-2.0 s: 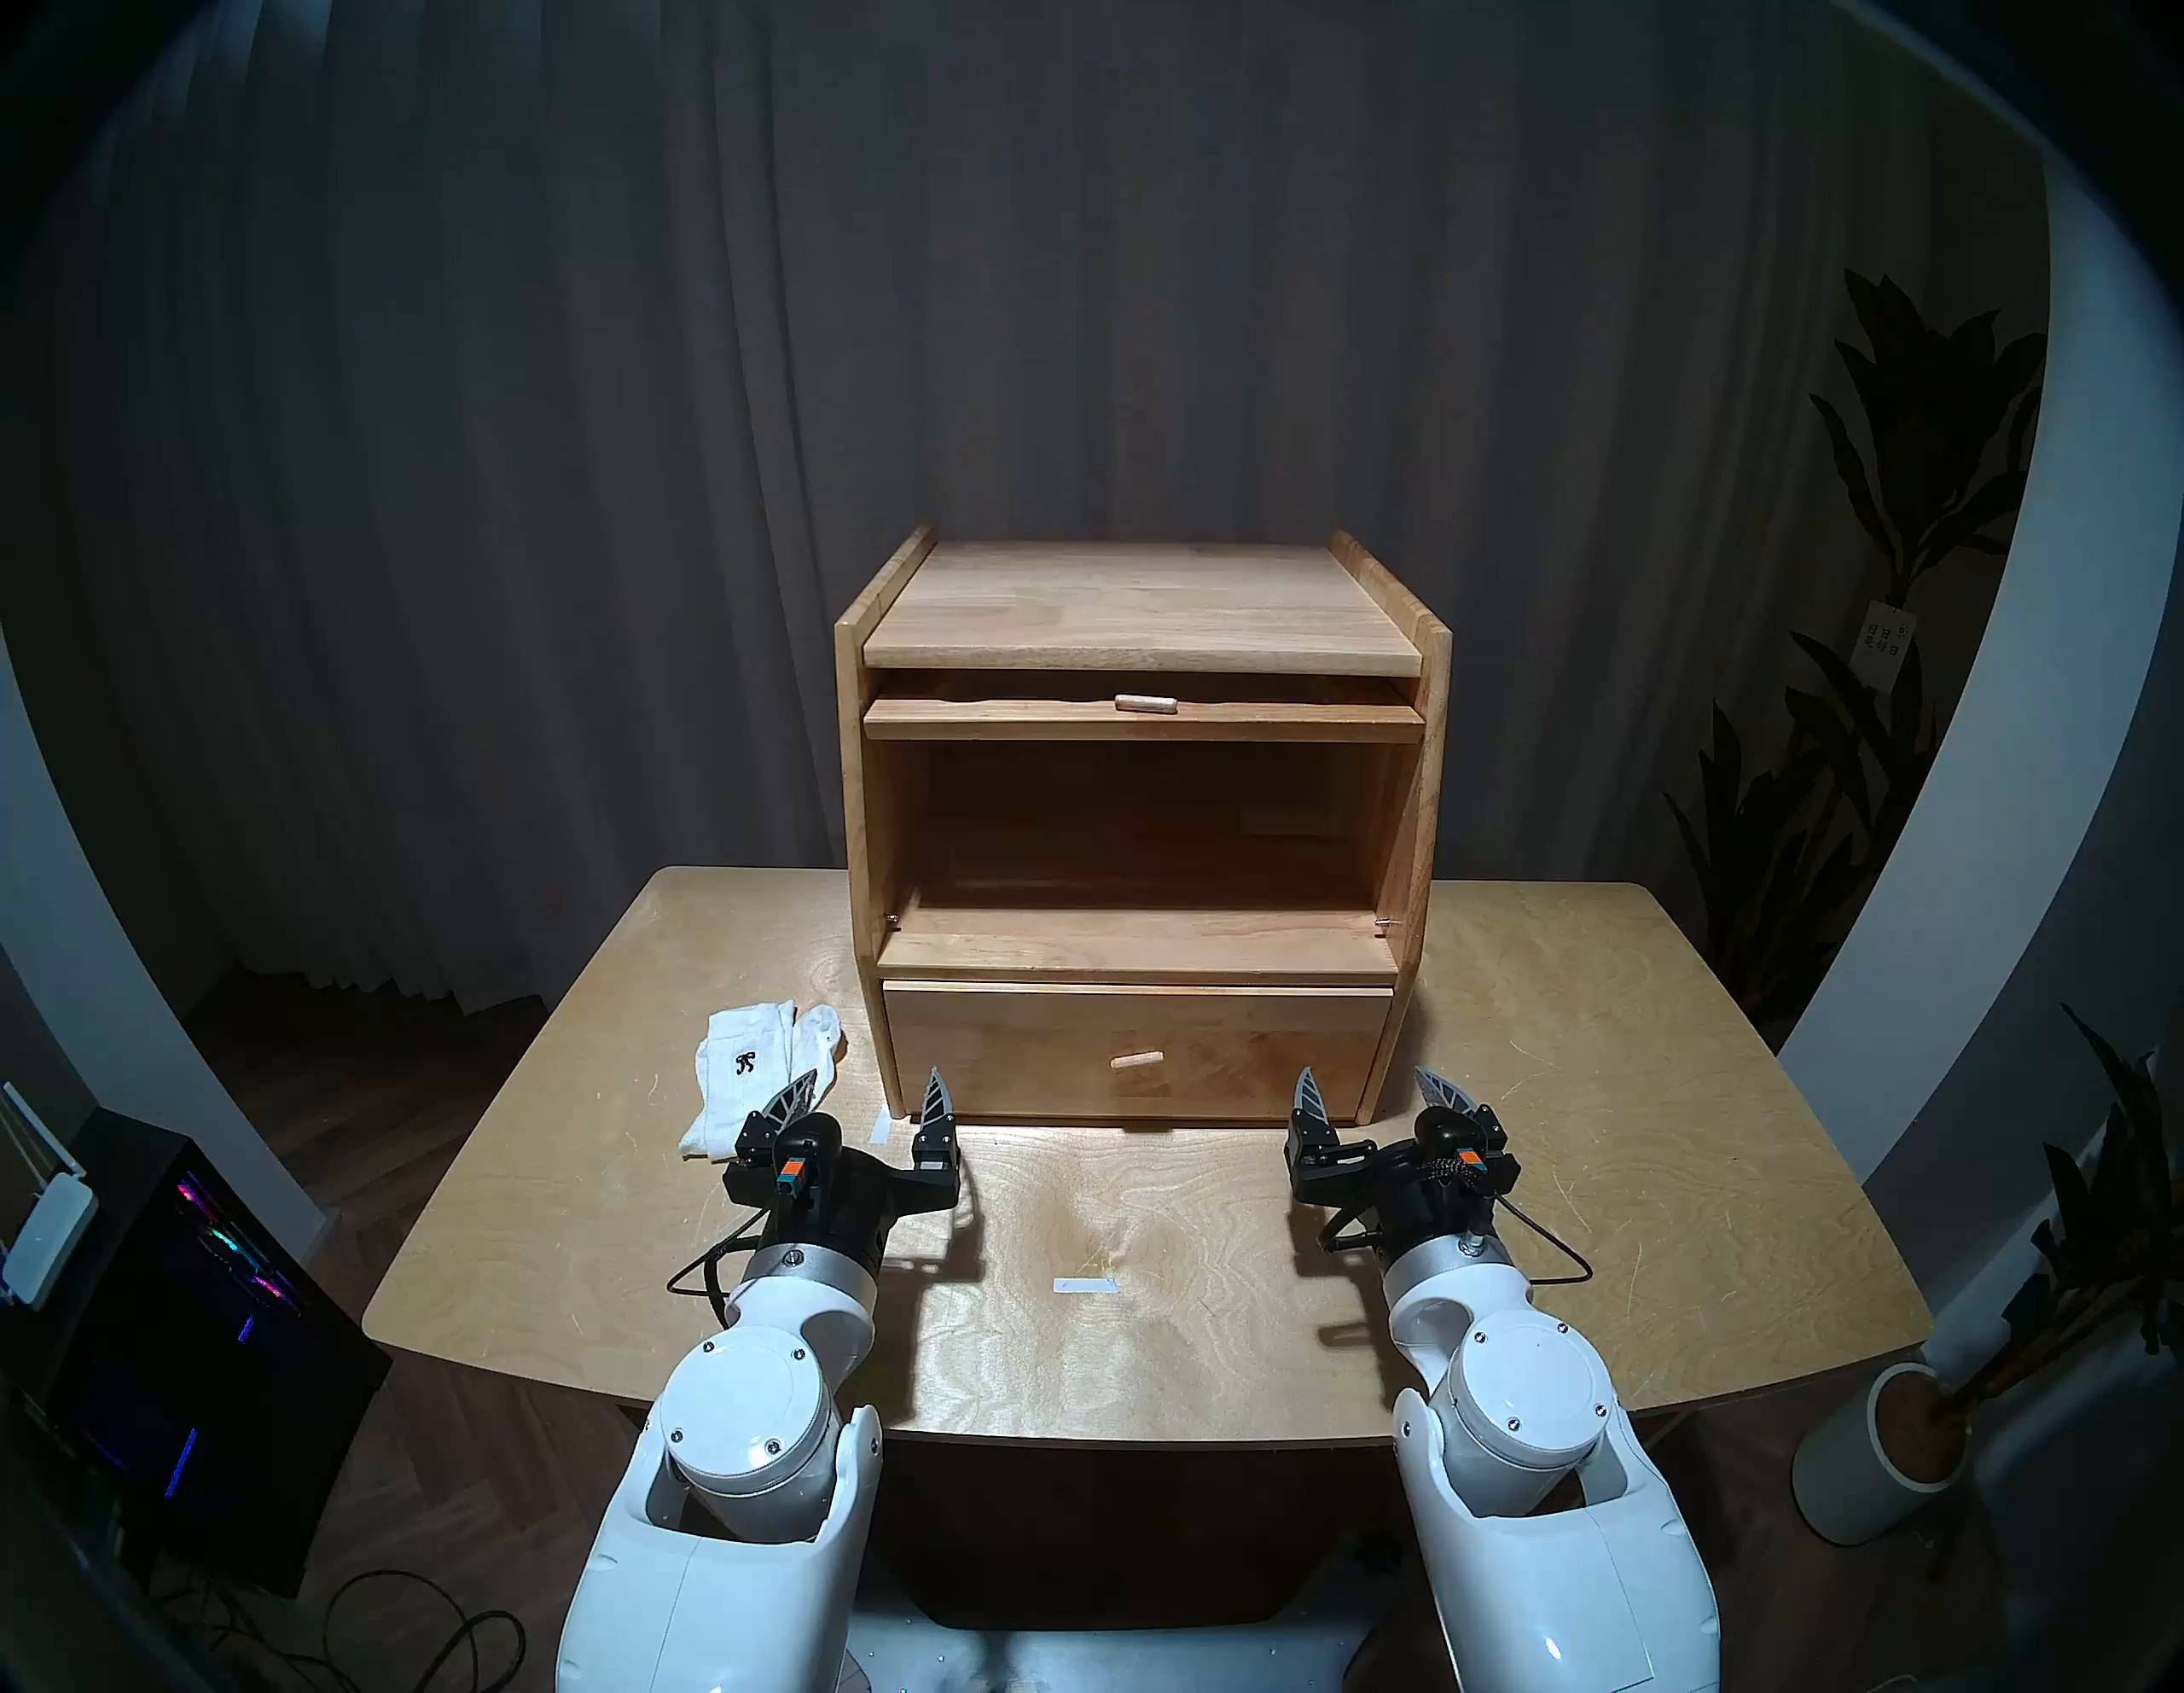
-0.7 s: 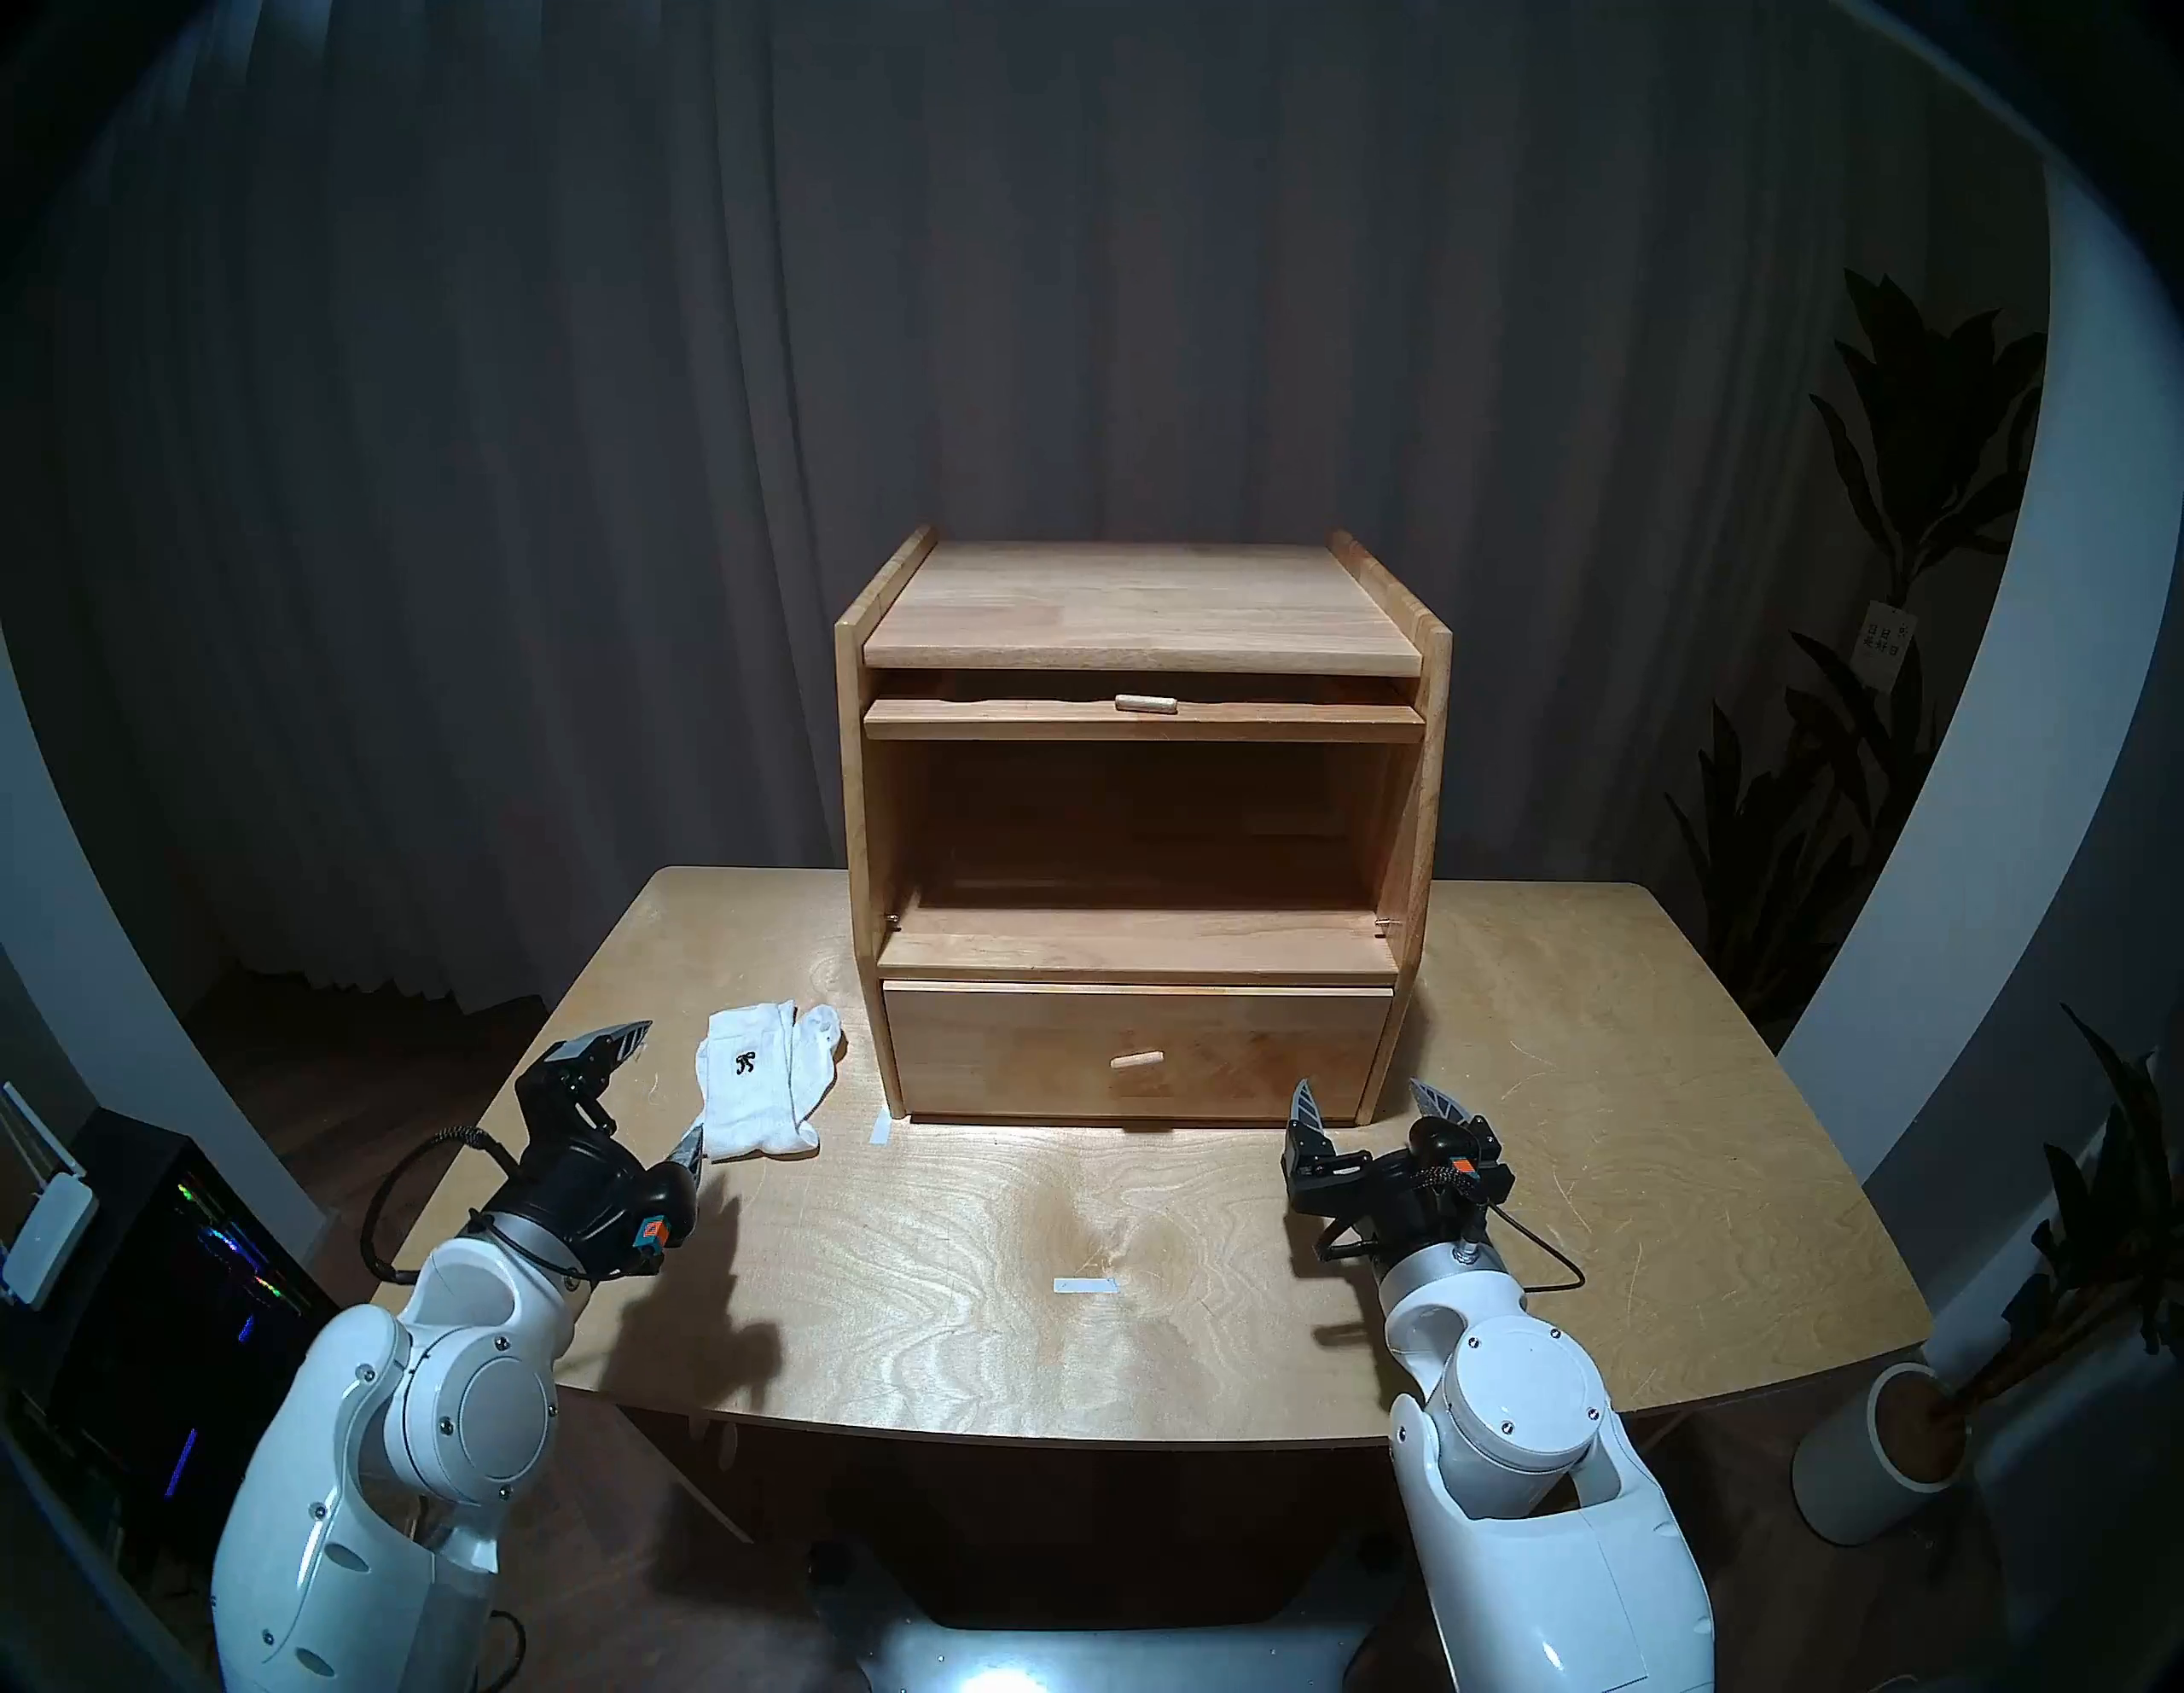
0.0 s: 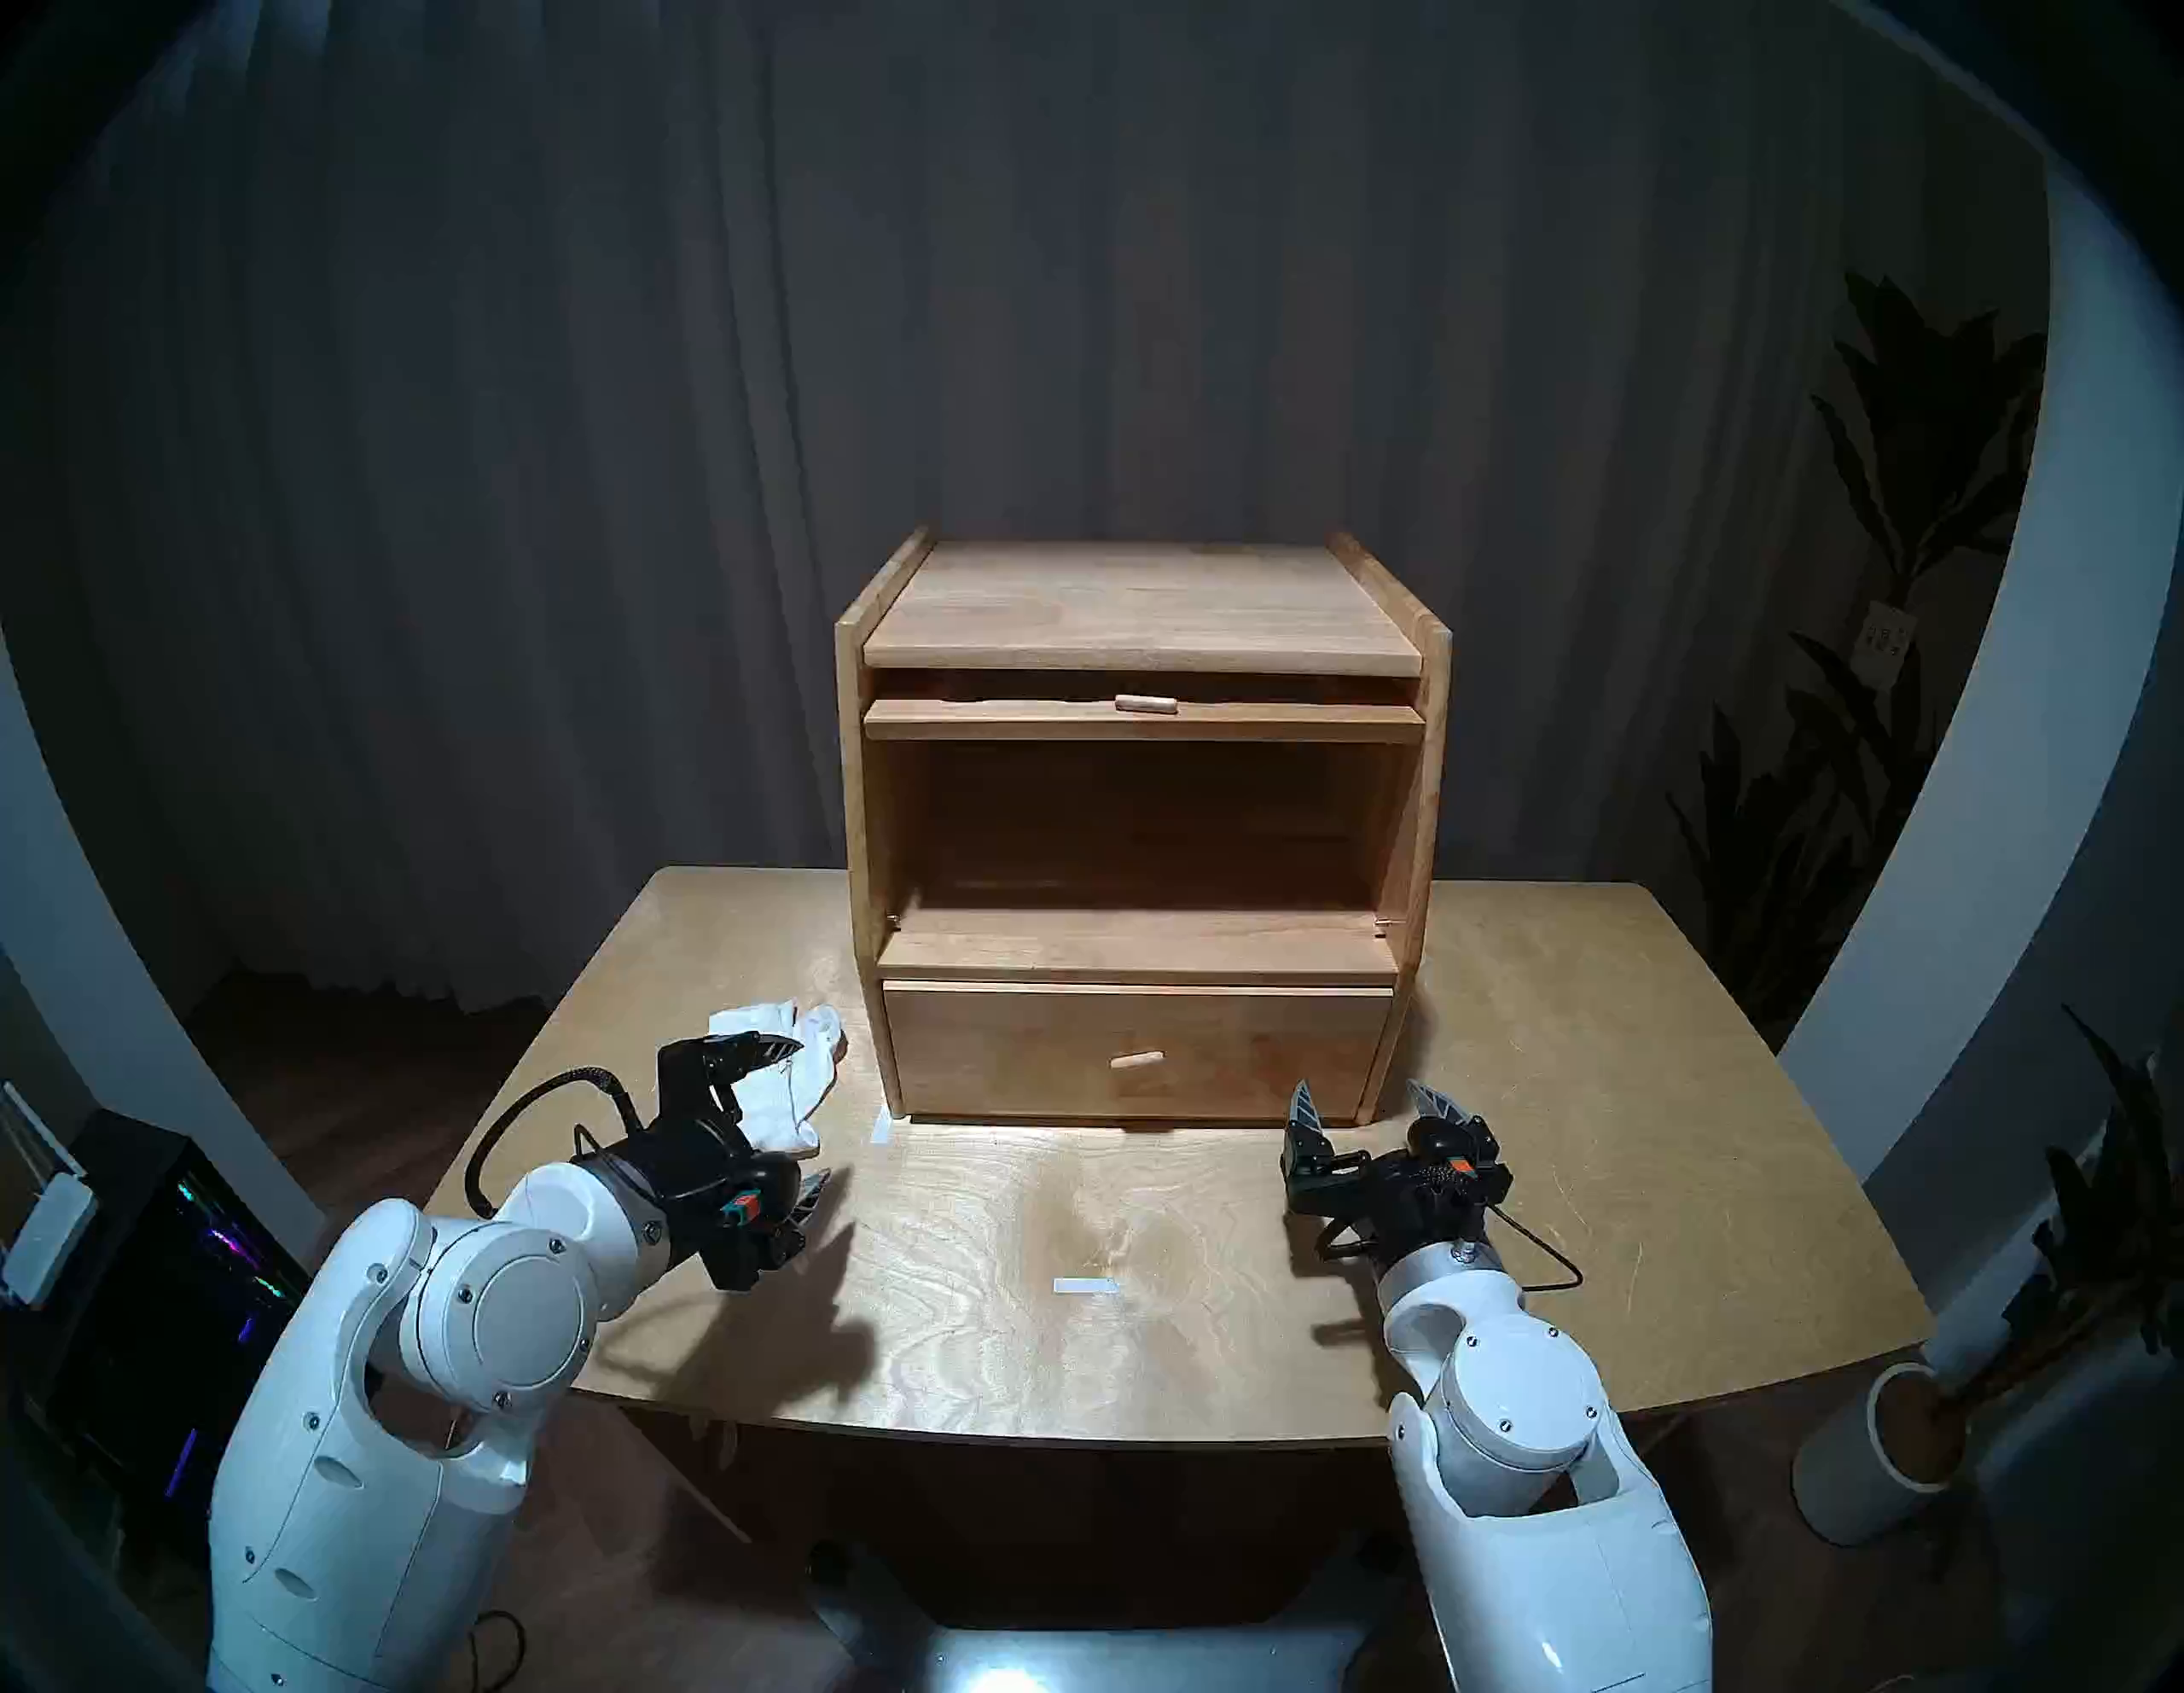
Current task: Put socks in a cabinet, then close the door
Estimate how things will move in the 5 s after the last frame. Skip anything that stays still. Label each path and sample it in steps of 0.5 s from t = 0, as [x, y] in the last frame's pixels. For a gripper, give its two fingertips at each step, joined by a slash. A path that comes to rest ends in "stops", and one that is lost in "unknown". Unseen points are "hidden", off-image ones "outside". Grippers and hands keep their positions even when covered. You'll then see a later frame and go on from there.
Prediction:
white socks: [764, 1079] [764, 1079] [767, 1074] [771, 1066] [775, 1058] [799, 1030] [821, 995] [847, 942] [941, 915] [1041, 874] [1051, 867]
robot's left gripper: [802, 1054]/[827, 1163] [775, 1114]/[815, 1213] [740, 1097]/[768, 1194] [717, 1088]/[751, 1176] [748, 1119]/[749, 1121] [818, 1112]/[820, 1113] [779, 980]/[781, 980] [791, 896]/[794, 897] [923, 853]/[927, 855] [1003, 822]/[1006, 823] [1018, 817]/[1021, 818]

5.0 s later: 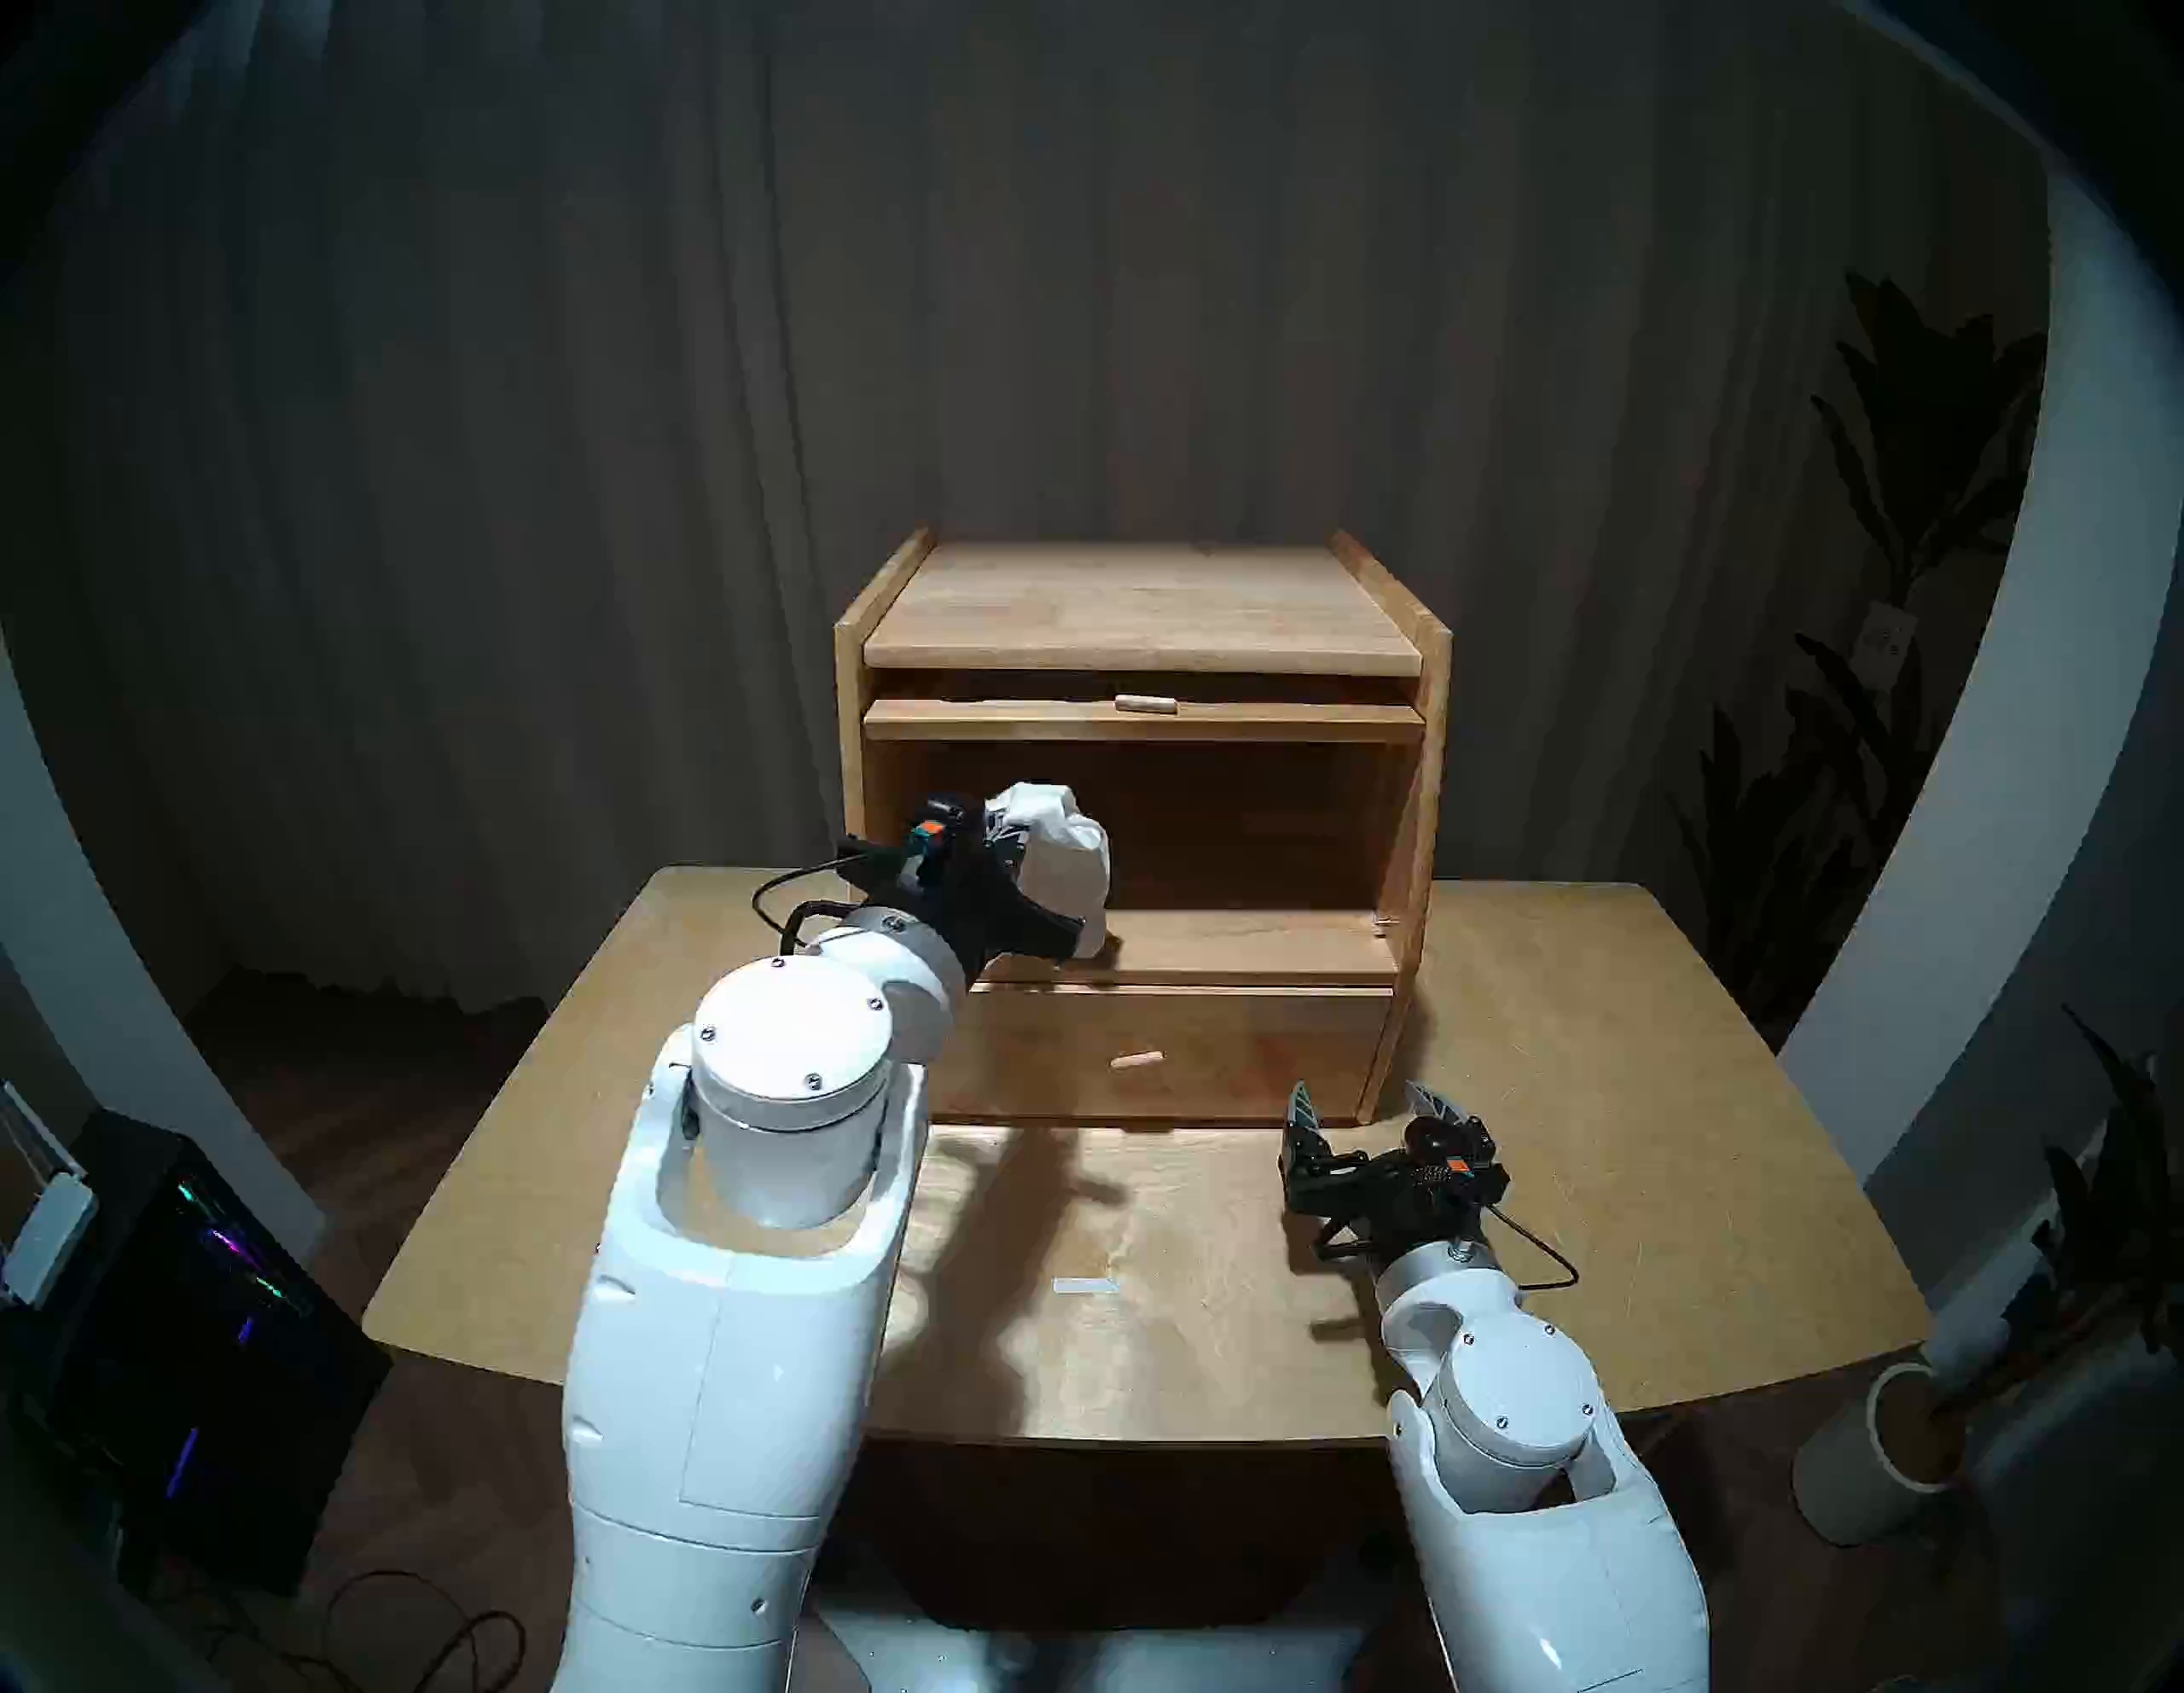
white socks: [1051, 867] [1065, 860] [1065, 845] [1069, 824] stops
robot's left gripper: [1018, 817]/[1021, 818] [1029, 821]/[1033, 822] [1034, 818]/[1036, 818] [1038, 772]/[1041, 772] [995, 787]/[1096, 773] [1108, 891]/[1218, 890] [1113, 853]/[1243, 851] [974, 889]/[1112, 887] [745, 930]/[877, 936] [693, 953]/[819, 969] [653, 933]/[778, 948]
robot's right gripper: [1398, 1084]/[1299, 1085] [1398, 1082]/[1299, 1084] [1399, 1080]/[1299, 1082] [1400, 1077]/[1301, 1078] [1402, 1075]/[1302, 1077] [1402, 1077]/[1302, 1079] [1402, 1078]/[1302, 1080] [1402, 1078]/[1302, 1079] [1401, 1077]/[1302, 1079] [1393, 987]/[1283, 1011] [1386, 813]/[1261, 866]

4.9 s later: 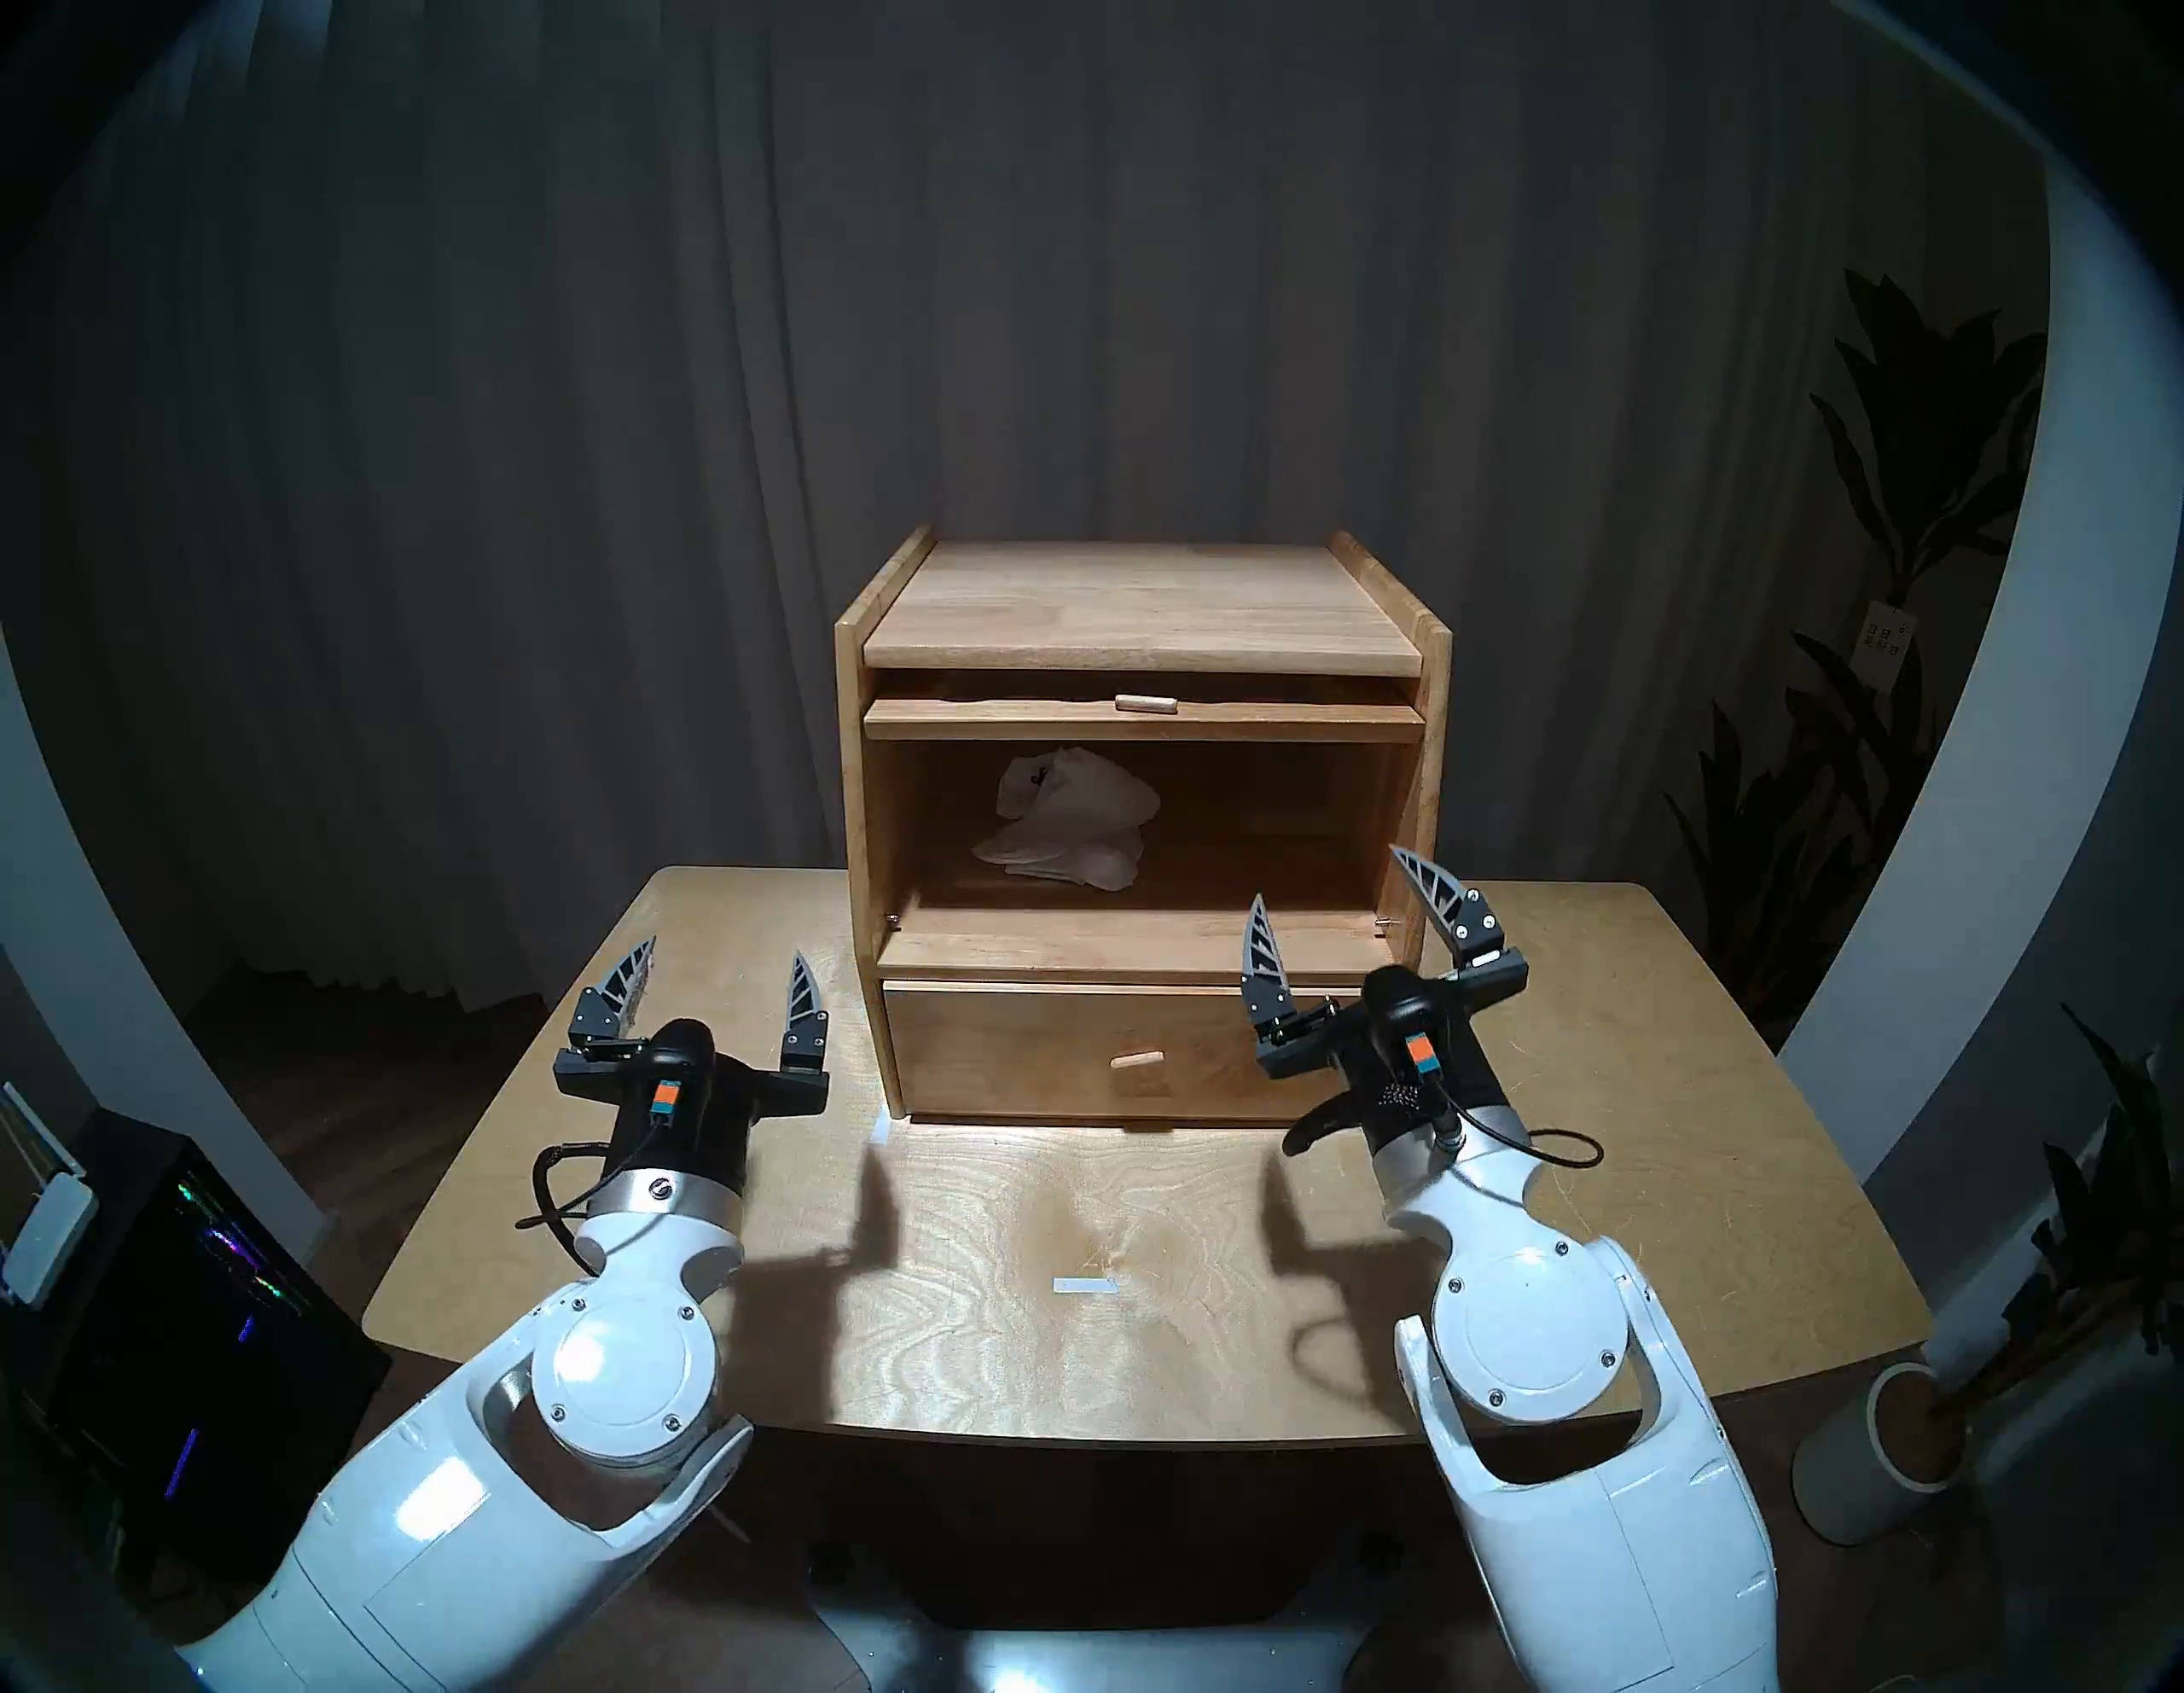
robot's right gripper: [1385, 845]/[1262, 893] [1371, 763]/[1255, 837] [1365, 712]/[1272, 798] [1341, 712]/[1281, 800] [1328, 693]/[1292, 782] [1303, 702]/[1280, 793] [1280, 693]/[1248, 788] [1279, 682]/[1243, 774] [1216, 670]/[1189, 760] [1254, 676]/[1217, 765] [1242, 700]/[1221, 748]

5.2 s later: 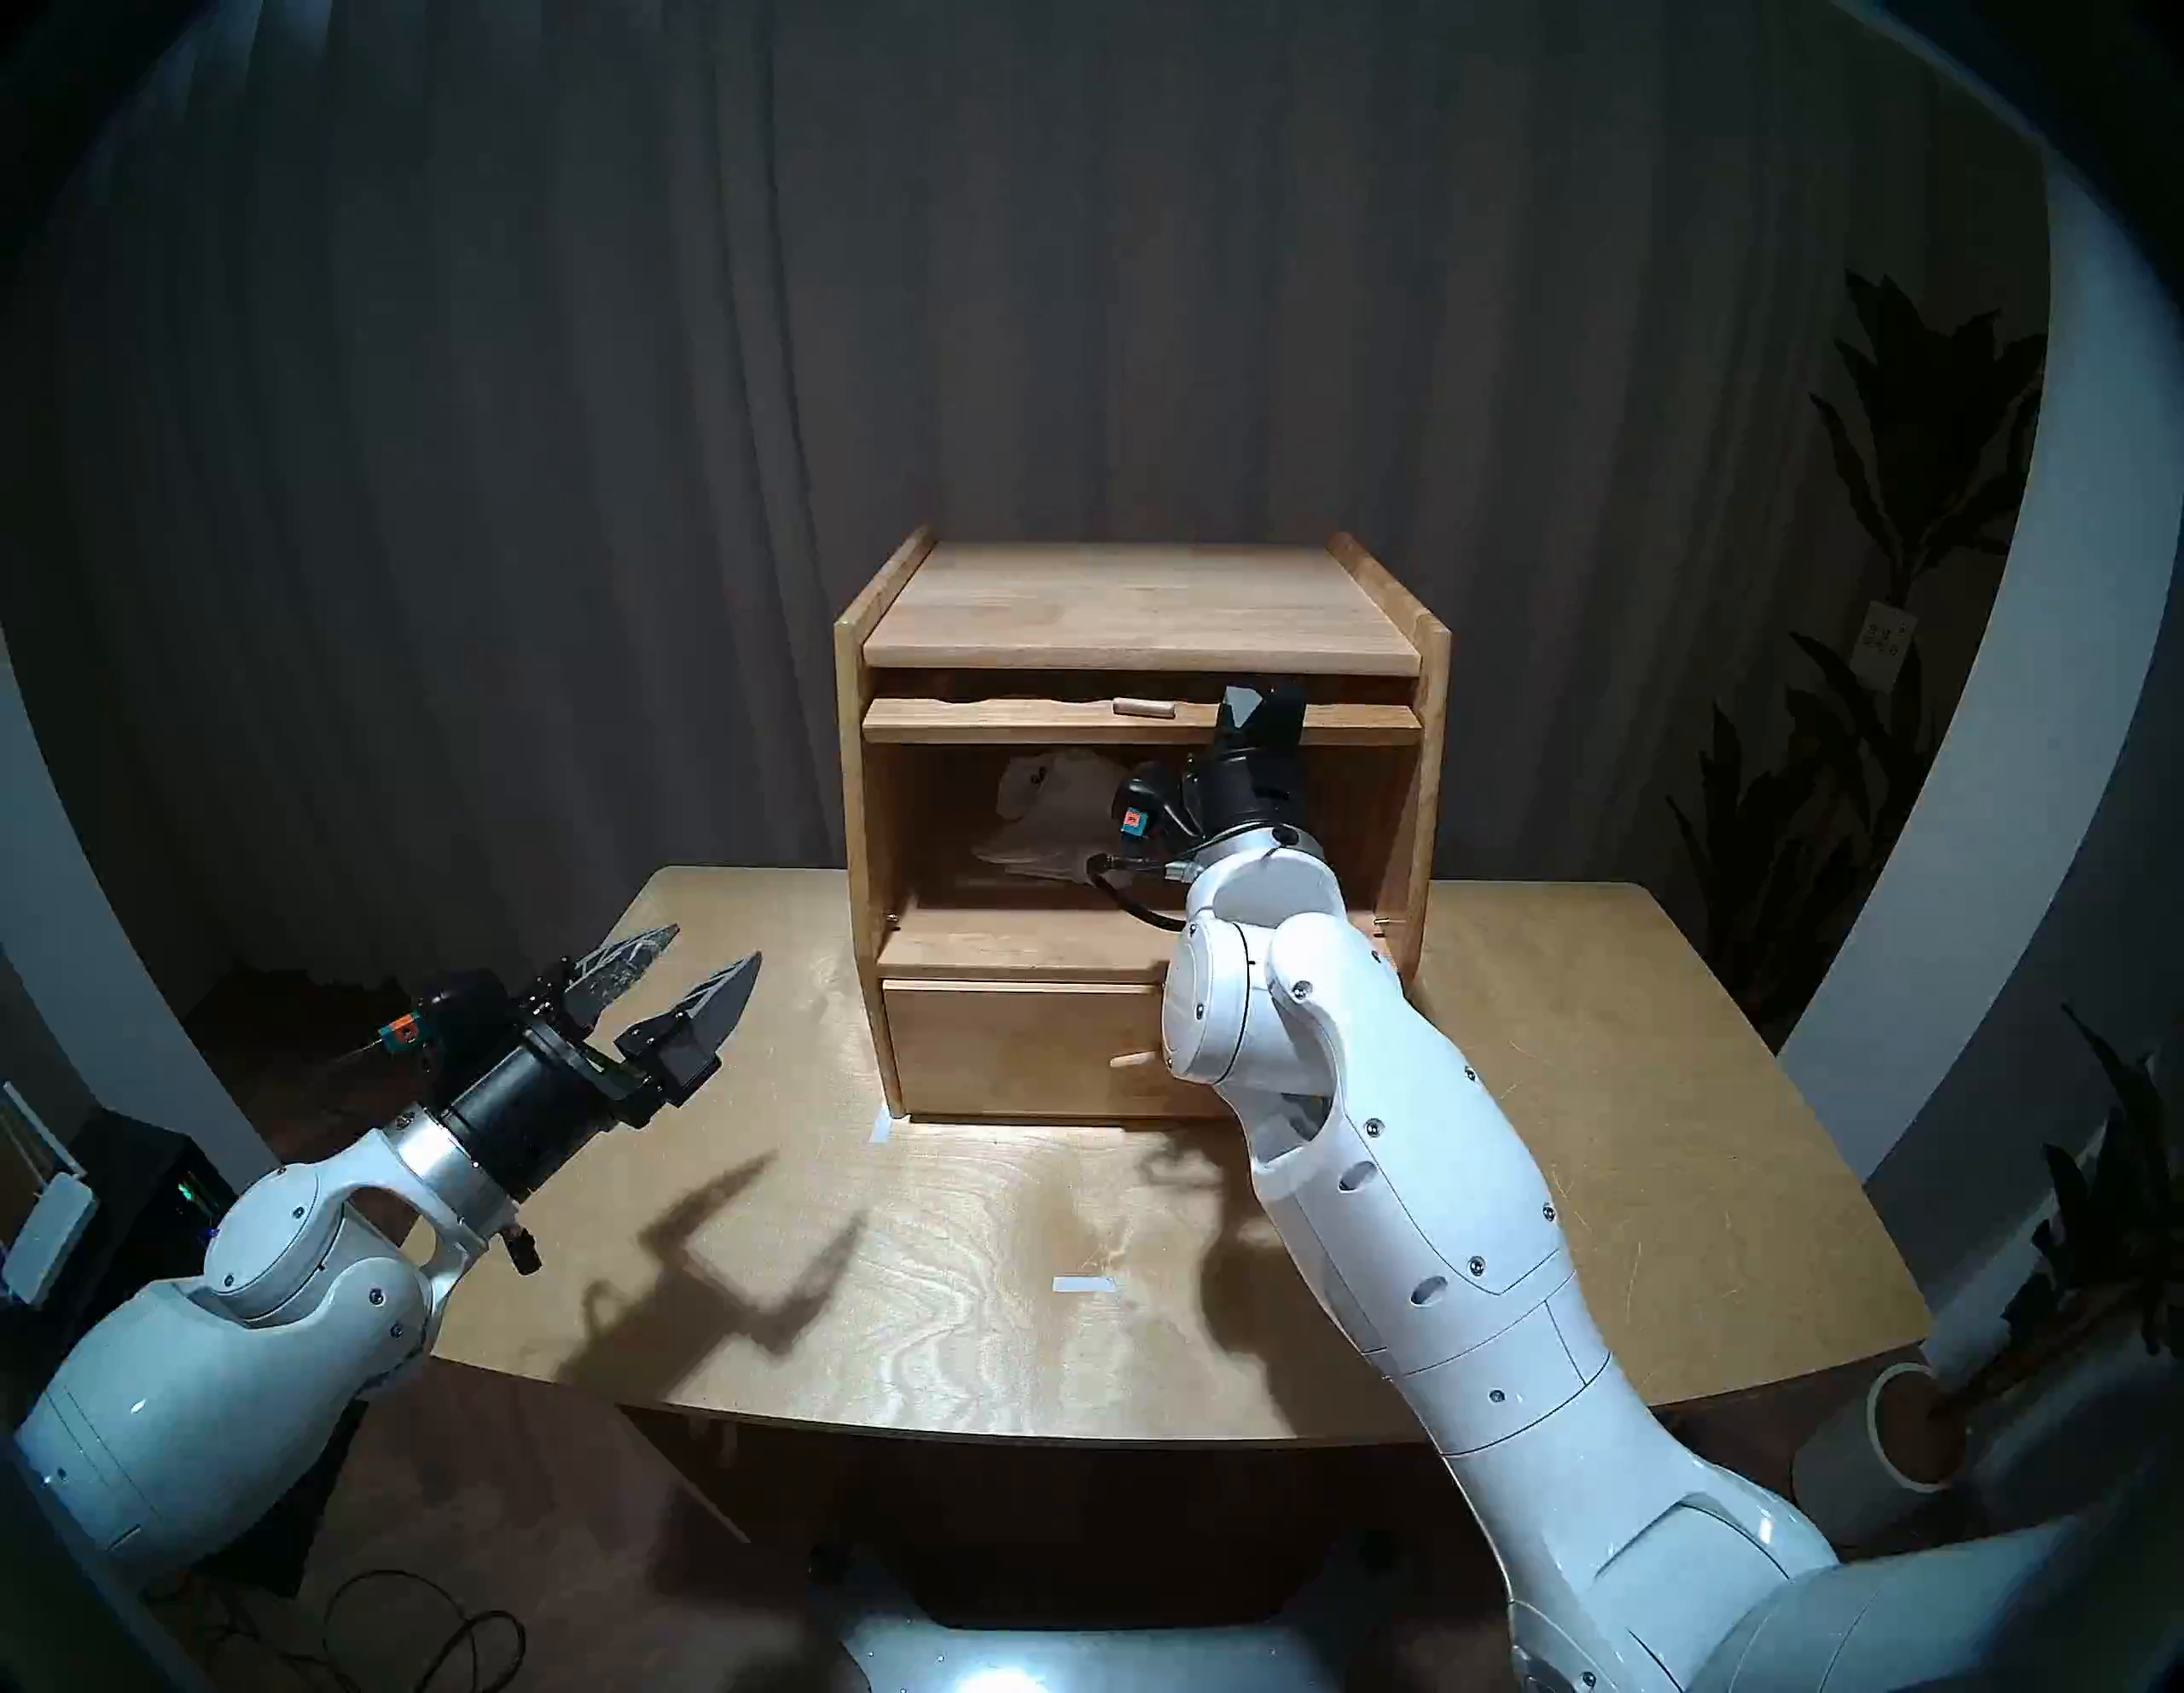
robot's right gripper: [1230, 684]/[1223, 700] [1227, 696]/[1219, 711] [1225, 717]/[1216, 731] [1186, 747]/[1180, 758] [1214, 760]/[1208, 767] [1228, 768]/[1222, 776] [1264, 733]/[1191, 822] [1267, 746]/[1196, 833] [1234, 730]/[1190, 795] [1213, 716]/[1202, 733] [1212, 759]/[1203, 773]

